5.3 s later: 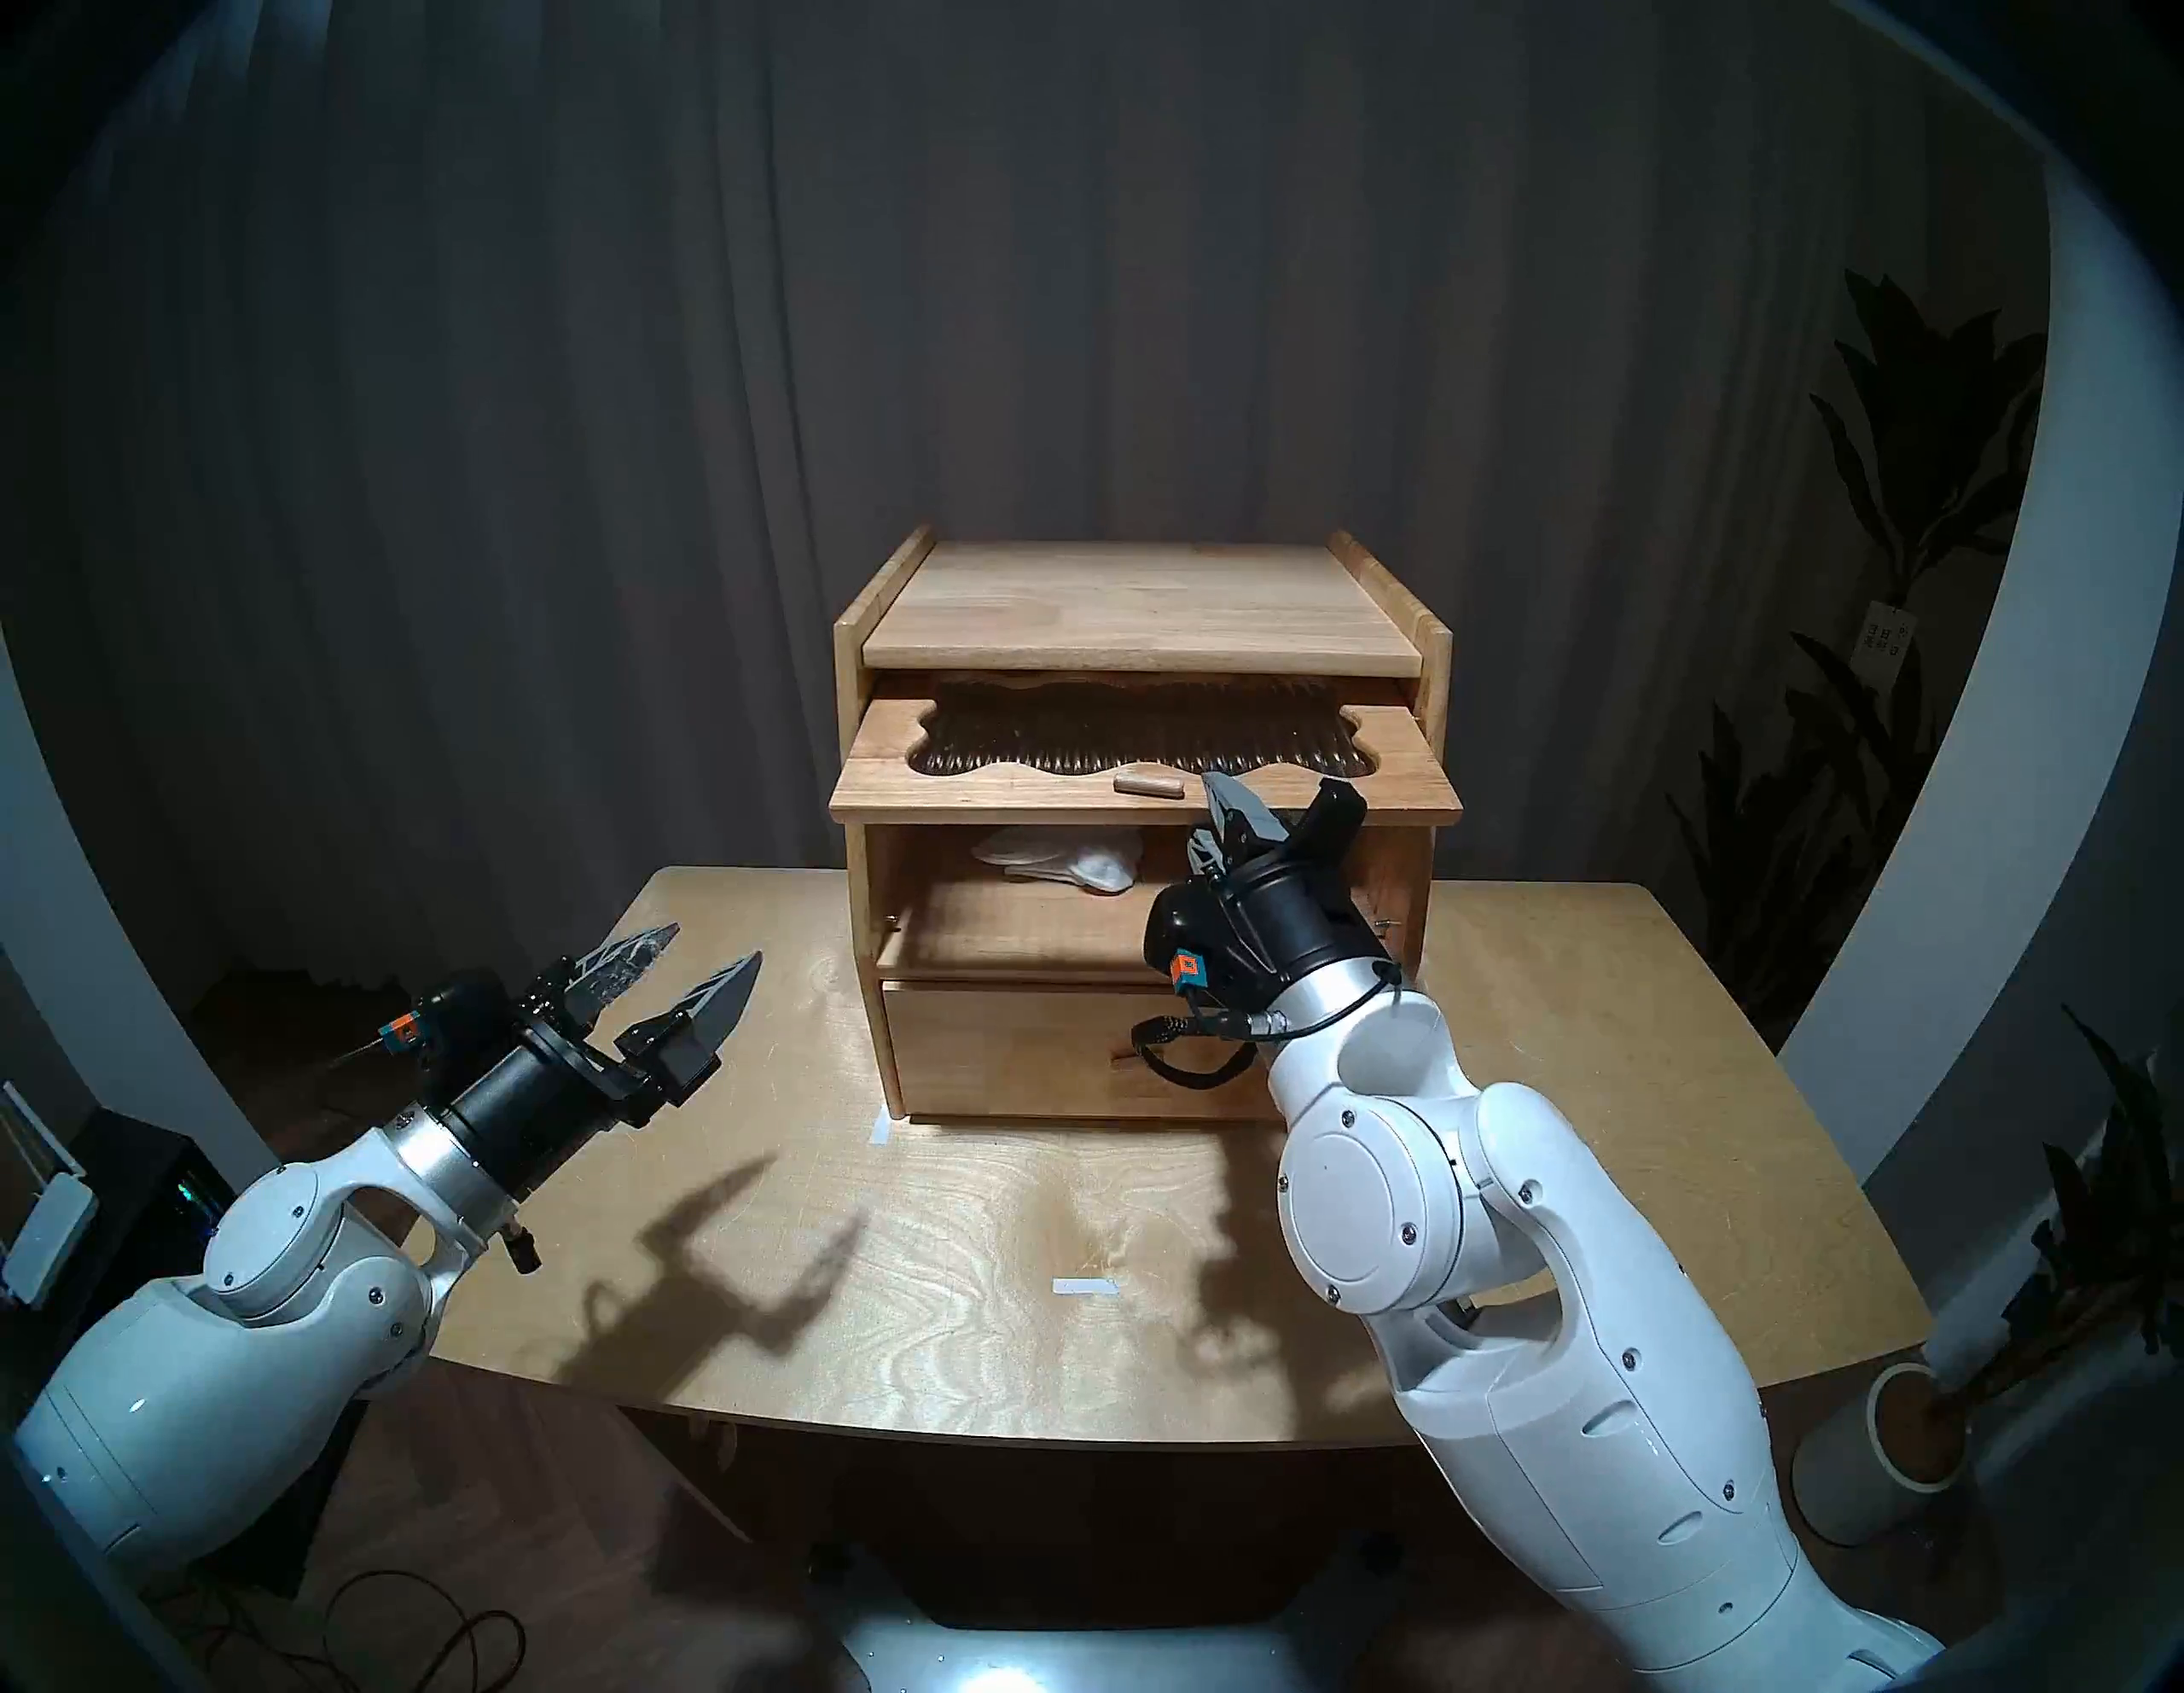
robot's right gripper: [1201, 789]/[1193, 801] [1185, 804]/[1180, 813] [1195, 774]/[1190, 784] [1239, 780]/[1235, 788] [1232, 802]/[1230, 806] [1053, 858]/[1052, 861] [995, 850]/[974, 952] [1133, 735]/[1090, 837] [1304, 783]/[1247, 874] [1279, 783]/[1220, 872] [1271, 732]/[1209, 822]

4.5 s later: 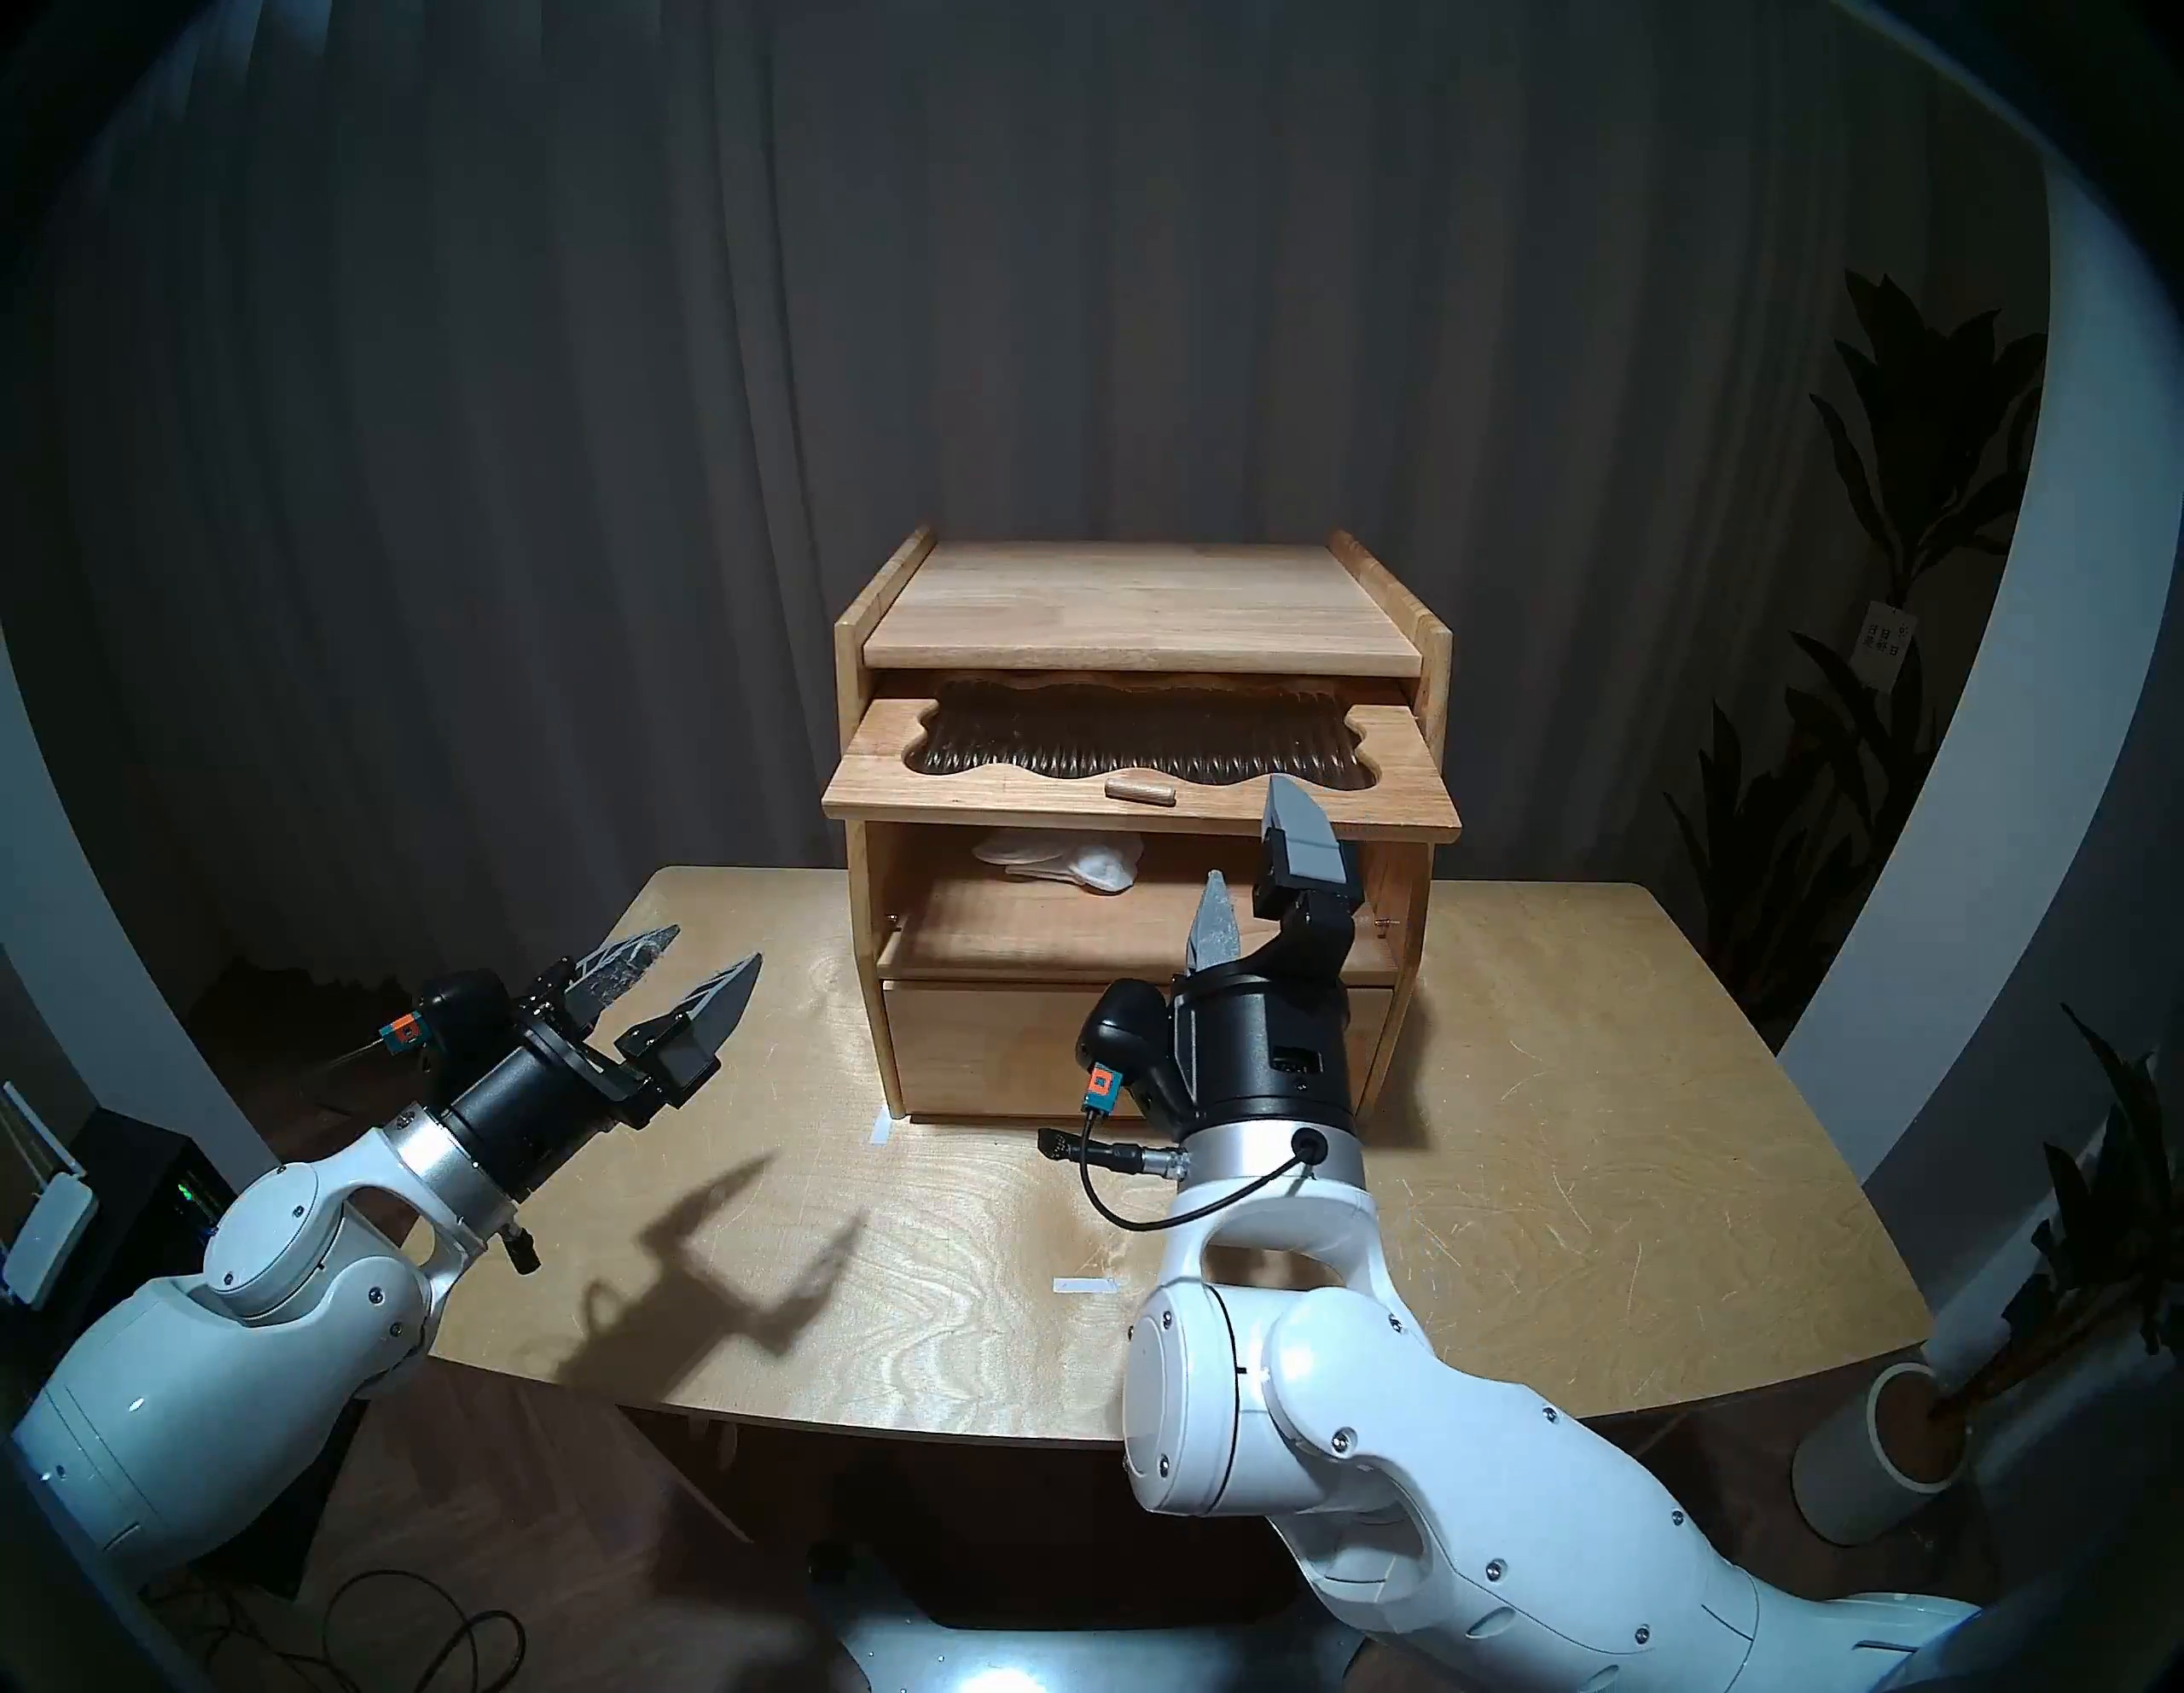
wooden cabinet door with ribbed window: [1140, 747] [1140, 746] [1140, 742] [1140, 746] [1151, 758] [1152, 764] [1150, 767] [1150, 768] [1144, 780] [1142, 801] [1142, 812]
robot's right gripper: [1279, 783]/[1220, 872] [1271, 732]/[1209, 822] [1259, 775]/[1255, 782] [1231, 803]/[1228, 809] [1305, 811]/[1302, 816] [1269, 845]/[1267, 850] [1223, 842]/[1221, 846] [1272, 783]/[1238, 849] [1232, 817]/[1228, 827] [1241, 854]/[1236, 864] [1209, 1014]/[1161, 1119]

